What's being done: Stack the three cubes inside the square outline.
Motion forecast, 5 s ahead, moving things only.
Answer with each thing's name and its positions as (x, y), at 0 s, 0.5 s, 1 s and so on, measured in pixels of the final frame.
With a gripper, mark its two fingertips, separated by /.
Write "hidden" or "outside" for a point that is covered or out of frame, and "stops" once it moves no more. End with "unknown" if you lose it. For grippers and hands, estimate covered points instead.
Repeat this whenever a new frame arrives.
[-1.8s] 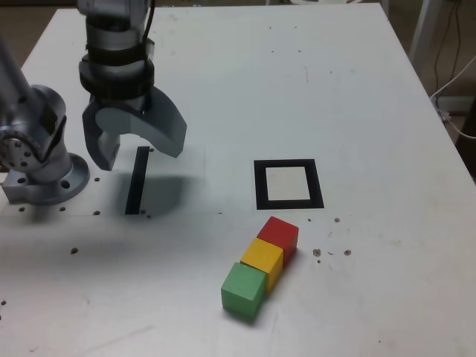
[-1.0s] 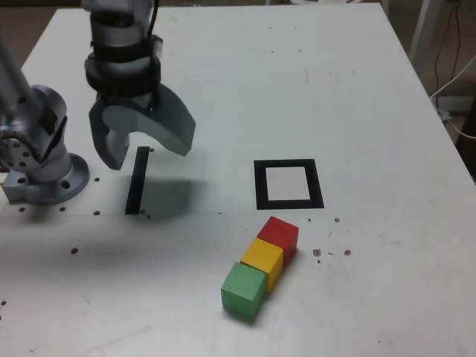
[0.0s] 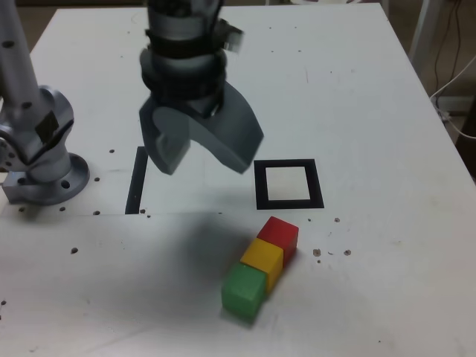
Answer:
red cube: (277, 241) (277, 241) (277, 241) (277, 241) (277, 241) (274, 240) (271, 233) (275, 211) (283, 181) (286, 172) (287, 172)
gripper: (252, 187)/(181, 164) (301, 244)/(229, 209) (308, 269)/(239, 231) (310, 268)/(249, 234) (288, 251)/(264, 238) (283, 246)/(265, 236) (283, 244)/(265, 235) (285, 209)/(266, 202) (287, 184)/(269, 181) (293, 174)/(275, 172) (327, 182)/(268, 174)

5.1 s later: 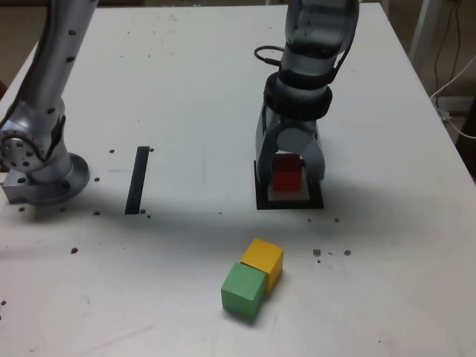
yellow cube: (262, 264) (262, 264) (262, 264) (262, 264) (262, 264) (255, 261) (253, 238) (262, 194) (276, 164) (287, 148) (290, 150)
gripper: (328, 183)/(268, 175) (311, 155)/(246, 145) (330, 215)/(258, 190) (313, 262)/(246, 230) (266, 273)/(243, 261) (258, 269)/(241, 259) (260, 265)/(242, 256) (283, 181)/(264, 176) (284, 151)/(266, 148) (290, 158)/(272, 155) (329, 165)/(273, 155)

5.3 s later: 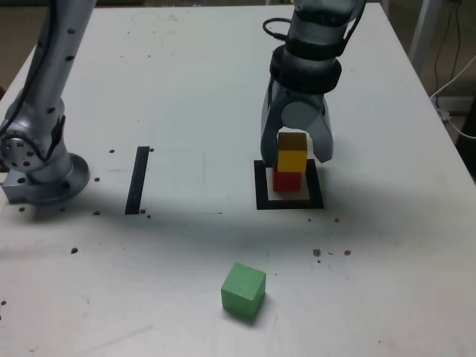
green cube: (243, 289) (243, 289) (243, 289) (243, 289) (242, 289) (242, 289) (238, 281) (225, 241) (243, 181) (283, 108) (286, 107)
gripper: (335, 166)/(273, 155) (325, 126)/(260, 120) (319, 163)/(246, 147) (280, 255)/(204, 223) (285, 321)/(214, 282) (238, 309)/(216, 297) (232, 306)/(215, 296) (225, 287)/(207, 277) (255, 184)/(235, 177) (287, 130)/(268, 127) (288, 131)/(270, 128)

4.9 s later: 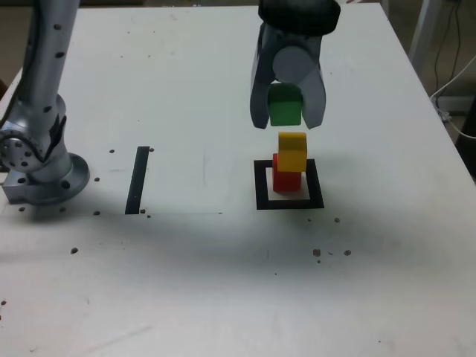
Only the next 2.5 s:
green cube: (285, 104) (289, 118) (291, 124) stops
gripper: (288, 128)/(270, 125) (290, 140)/(273, 137) (306, 150)/(275, 143) (336, 154)/(270, 139) (322, 112)/(252, 102) (228, 111)/(158, 100)

